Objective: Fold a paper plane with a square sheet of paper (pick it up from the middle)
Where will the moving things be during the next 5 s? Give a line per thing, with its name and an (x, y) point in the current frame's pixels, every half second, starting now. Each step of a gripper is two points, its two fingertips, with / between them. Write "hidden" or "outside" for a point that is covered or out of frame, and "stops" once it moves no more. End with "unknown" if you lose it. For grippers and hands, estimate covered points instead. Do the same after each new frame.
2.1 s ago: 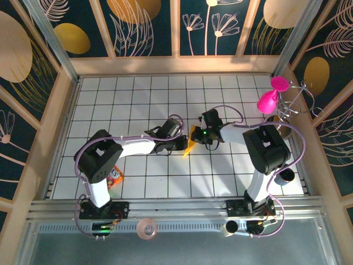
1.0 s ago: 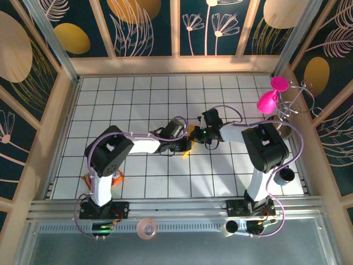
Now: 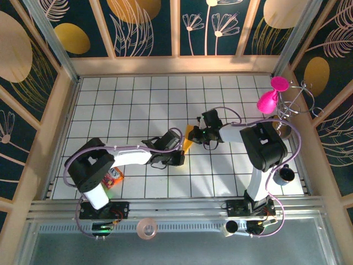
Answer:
robot's left gripper: (182, 161)/(182, 161) (186, 149)/(186, 149) (184, 148)/(184, 148) (184, 148)/(184, 148) (188, 143)/(188, 143) (186, 143)/(186, 143) (186, 143)/(186, 143) (184, 144)/(184, 144) (181, 137)/(186, 136) (149, 141)/(164, 138) (144, 141)/(160, 138)
robot's right gripper: (189, 139)/(189, 139) (188, 139)/(188, 139) (189, 140)/(189, 140) (191, 131)/(191, 131) (192, 133)/(192, 133) (193, 128)/(193, 128) (192, 138)/(192, 138) (206, 127)/(206, 127) (201, 120)/(204, 121) (183, 135)/(193, 138) (184, 138)/(191, 140)

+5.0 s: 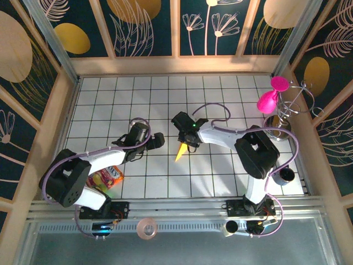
orange paper plane: (187, 140) (187, 140) (183, 135) (170, 137) (175, 141) (177, 143) (177, 144) (177, 140) (176, 135) (177, 139) (177, 140)
robot's left gripper: (144, 141)/(160, 138) (143, 141)/(160, 138) (136, 139)/(152, 134) (133, 136)/(145, 130) (155, 142)/(163, 138) (164, 144)/(170, 140) (170, 141)/(172, 139) (170, 140)/(170, 139) (162, 137)/(162, 137) (159, 140)/(163, 138) (169, 146)/(173, 144)
robot's right gripper: (184, 137)/(191, 140) (187, 140)/(191, 142) (186, 131)/(186, 131) (172, 132)/(172, 132) (181, 142)/(181, 142) (183, 143)/(183, 143) (183, 142)/(183, 142) (184, 139)/(184, 139) (189, 135)/(189, 135) (187, 138)/(187, 138) (186, 138)/(187, 139)

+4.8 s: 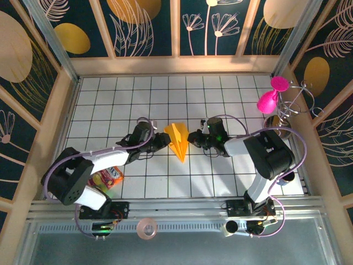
orange paper plane: (177, 140) (177, 140) (178, 140) (178, 140) (177, 141) (176, 133) (176, 120) (176, 109) (175, 108) (174, 107) (173, 106)
robot's left gripper: (166, 141)/(170, 139) (170, 148)/(173, 146) (174, 149)/(178, 146) (176, 149)/(182, 146) (177, 150)/(180, 149) (176, 140)/(177, 140) (172, 120)/(173, 120) (173, 115)/(175, 115) (170, 117)/(176, 117) (168, 115)/(175, 115) (167, 113)/(174, 111)
robot's right gripper: (187, 138)/(187, 138) (186, 138)/(187, 139) (186, 139)/(187, 139) (184, 139)/(184, 139) (184, 139)/(184, 139) (191, 128)/(197, 131) (197, 129)/(203, 132) stops

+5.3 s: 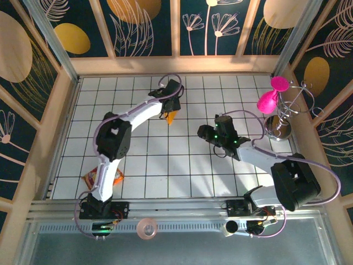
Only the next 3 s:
robot's left gripper: (164, 107)/(174, 105) (123, 111)/(142, 104) (85, 137)/(103, 126) (86, 132)/(106, 124) (92, 125)/(112, 121) (91, 123)/(111, 119) (93, 121)/(112, 117)
robot's right gripper: (200, 130)/(207, 133) (220, 113)/(238, 120) (253, 120)/(271, 131) (249, 120)/(268, 128) (244, 119)/(262, 124) (240, 118)/(259, 122) (240, 118)/(259, 122)

